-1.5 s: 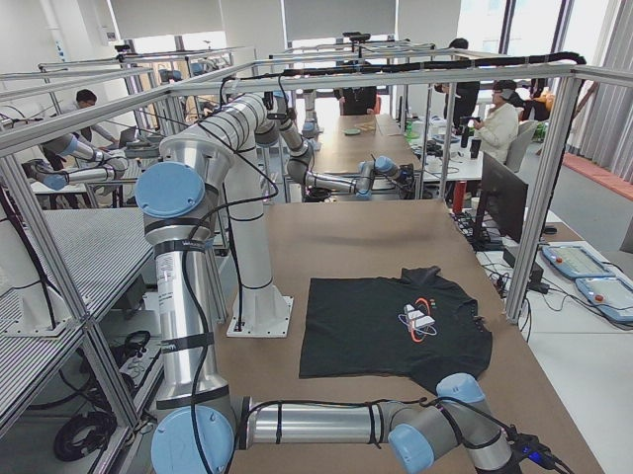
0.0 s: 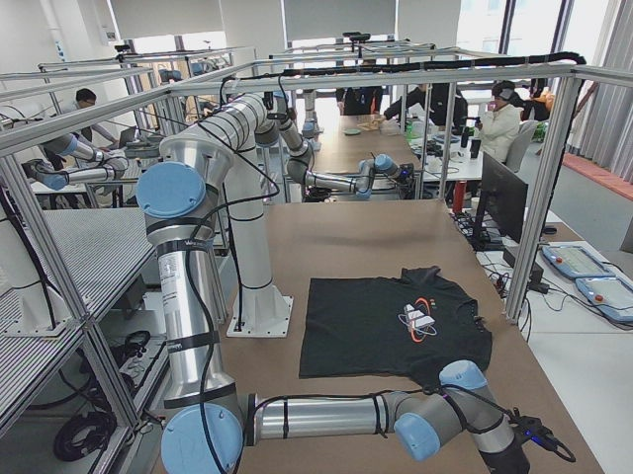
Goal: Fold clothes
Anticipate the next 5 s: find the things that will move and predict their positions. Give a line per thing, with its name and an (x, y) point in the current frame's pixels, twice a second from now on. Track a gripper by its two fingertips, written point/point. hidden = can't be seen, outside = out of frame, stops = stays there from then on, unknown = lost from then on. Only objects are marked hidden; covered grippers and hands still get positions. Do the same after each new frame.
left gripper: (408, 202)/(411, 201) (409, 206)/(413, 205) (410, 209)/(414, 208) (411, 212)/(415, 211) (417, 221)/(421, 220) (422, 231)/(426, 229) (428, 240)/(432, 238) stops
right gripper: outside outside outside (497, 429)/(507, 425) (483, 421)/(494, 417) (469, 413)/(479, 409) (455, 405)/(464, 401) (450, 407)/(459, 403) (449, 411)/(458, 408) (447, 409)/(455, 406) (445, 404)/(452, 401)

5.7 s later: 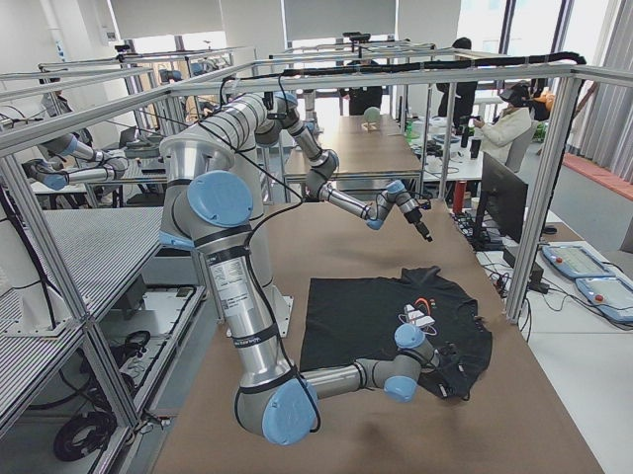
left gripper: (428, 242)/(432, 240) (428, 242)/(432, 240) (428, 243)/(432, 241) (429, 245)/(433, 243) (427, 254)/(431, 252) (424, 263)/(428, 261) (423, 268)/(427, 266) (422, 269)/(426, 267) stops
right gripper: (443, 397)/(447, 395) (444, 356)/(448, 354) (445, 319)/(448, 317) (442, 317)/(446, 315) (446, 321)/(451, 318) (450, 325)/(456, 322) (452, 328)/(459, 325) (452, 330)/(459, 327) stops

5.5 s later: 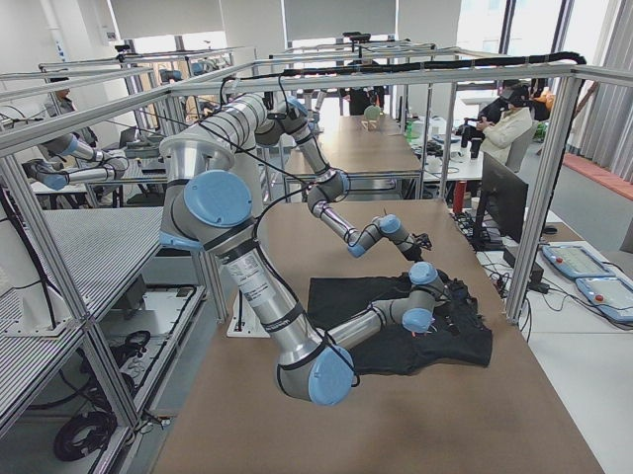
left gripper: (424, 274)/(426, 273) (425, 282)/(427, 281) (427, 289)/(429, 288) (436, 282)/(440, 280) (423, 270)/(427, 268) (400, 256)/(404, 254) (379, 260)/(383, 259) (359, 265)/(363, 263) (351, 268)/(355, 266) (346, 270)/(350, 268) (346, 271)/(350, 269)
right gripper: (453, 335)/(460, 332) (452, 340)/(460, 337) (452, 344)/(460, 341) (450, 341)/(458, 338) (440, 341)/(447, 338) (424, 344)/(432, 341) (389, 366)/(397, 363) (355, 386)/(363, 383) (328, 384)/(336, 381) (312, 383)/(319, 380) (307, 383)/(315, 380)

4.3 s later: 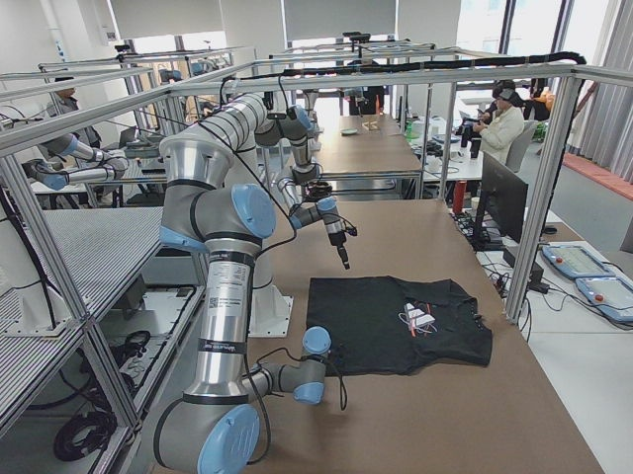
left gripper: (346, 270)/(350, 268) (346, 271)/(350, 269) (346, 272)/(350, 270) (346, 273)/(350, 271) (346, 273)/(350, 272) (347, 274)/(351, 272) (347, 275)/(351, 273) (347, 276)/(351, 274) (348, 276)/(352, 274) (344, 276)/(347, 274) (333, 275)/(337, 274)
right gripper: (314, 383)/(321, 380) (309, 383)/(317, 380) (305, 382)/(312, 379) (301, 382)/(309, 379) (302, 380)/(309, 377) (303, 376)/(309, 374) (305, 371)/(309, 370) (306, 371)/(309, 370) (306, 372)/(309, 371) (307, 371)/(310, 370) (310, 367)/(313, 366)

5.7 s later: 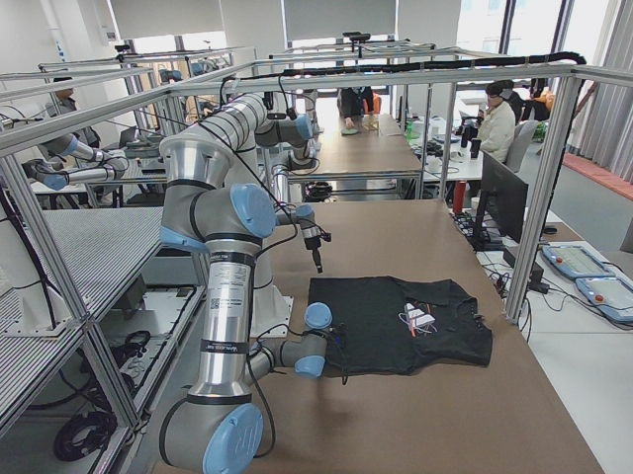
black printed T-shirt: (394, 326) (394, 326) (394, 326) (394, 326) (394, 325) (393, 325) (389, 324) (375, 324) (362, 324) (357, 324) (364, 325)
left gripper: (318, 274)/(322, 273) (316, 276)/(320, 275) (313, 278)/(318, 277) (312, 278)/(315, 278) (310, 277)/(313, 277) (309, 275)/(312, 275) (309, 270)/(312, 270) (309, 261)/(312, 261) (309, 252)/(312, 252) (316, 248)/(319, 248) (332, 252)/(335, 252)
right gripper: (314, 362)/(316, 361) (314, 362)/(316, 361) (314, 362)/(316, 361) (314, 362)/(316, 361) (314, 361)/(317, 360) (315, 358)/(318, 357) (316, 350)/(319, 349) (315, 340)/(318, 339) (314, 329)/(317, 328) (324, 329)/(326, 328) (346, 339)/(349, 338)

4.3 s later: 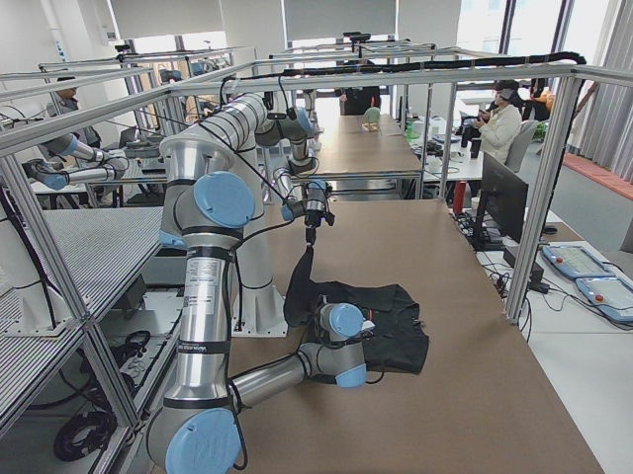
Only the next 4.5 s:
black printed T-shirt: (354, 324) (361, 324) (367, 325) (370, 325) (373, 324) (375, 325) (377, 327) (379, 327) stops
left gripper: (309, 247)/(312, 247) (325, 250)/(328, 250) (340, 254)/(343, 254) (350, 255)/(353, 254) (359, 251)/(361, 250) (366, 254)/(369, 253) (374, 257)/(376, 256) (377, 257)/(380, 256) (380, 256)/(382, 255) (384, 253)/(386, 252)
right gripper: (314, 324)/(316, 323) (336, 334)/(339, 333) (358, 344)/(361, 343) (376, 347)/(379, 346) (387, 351)/(390, 350) (397, 352)/(400, 351) (408, 353)/(411, 352) (413, 354)/(416, 353) (418, 354)/(421, 353) (423, 352)/(426, 351)

